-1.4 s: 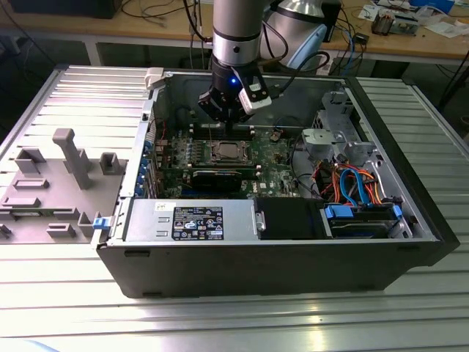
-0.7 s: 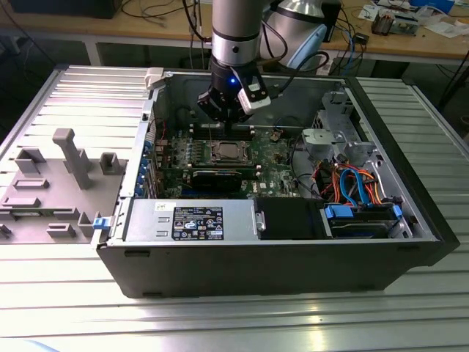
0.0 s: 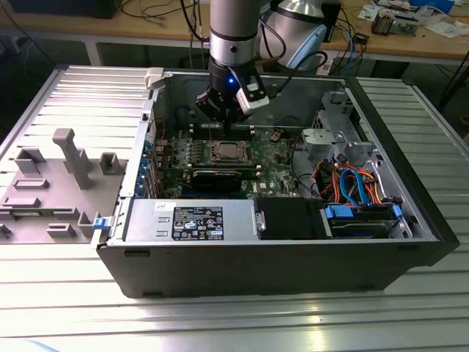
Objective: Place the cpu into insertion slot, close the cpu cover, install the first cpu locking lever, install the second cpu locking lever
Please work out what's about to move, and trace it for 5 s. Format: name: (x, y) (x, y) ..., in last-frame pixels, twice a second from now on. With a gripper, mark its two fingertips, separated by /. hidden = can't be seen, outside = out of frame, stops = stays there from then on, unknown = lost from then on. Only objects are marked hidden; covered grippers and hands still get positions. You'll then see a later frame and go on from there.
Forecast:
gripper: (226, 134)/(226, 134) (225, 134)/(225, 134) (222, 133)/(222, 133) (221, 133)/(221, 133) (221, 132)/(221, 132) (221, 132)/(221, 132) (221, 132)/(220, 132) (217, 132)/(217, 132) (213, 132)/(213, 132) (210, 132)/(210, 132) (209, 132)/(209, 132)

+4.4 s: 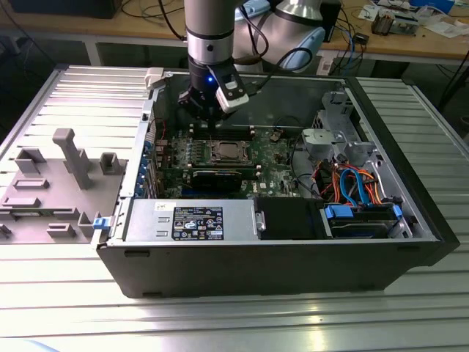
gripper: (211, 132)/(211, 132) (209, 132)/(209, 132) (207, 132)/(207, 132) (205, 131)/(205, 131) (205, 130)/(204, 130) (205, 130)/(204, 130) (204, 130)/(204, 130) (203, 129)/(203, 129) (203, 126)/(203, 126) stops

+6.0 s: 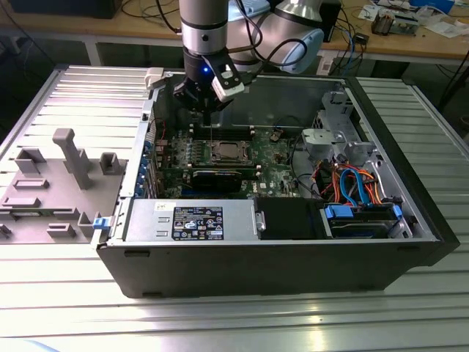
metal cpu locking lever: (211, 130) (212, 129) (214, 130) (217, 131) (220, 132) (224, 133) stops
gripper: (207, 124)/(207, 124) (208, 124)/(208, 124) (210, 124)/(210, 124) (212, 124)/(212, 124) (212, 124)/(212, 124) (212, 124)/(212, 124) (213, 124)/(213, 124) (217, 127)/(217, 127) stops

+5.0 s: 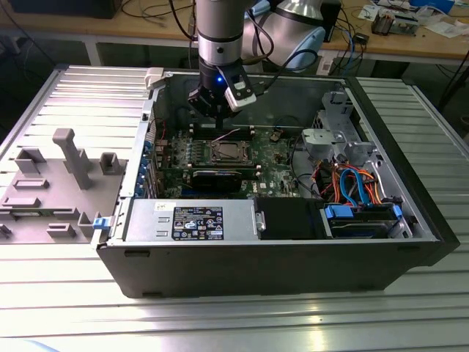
gripper: (219, 129)/(219, 129) (220, 129)/(219, 129) (222, 130)/(222, 130) (223, 130)/(223, 130) (223, 130)/(223, 130) (223, 130)/(223, 130) (225, 130)/(224, 130) (227, 130)/(226, 130) stops

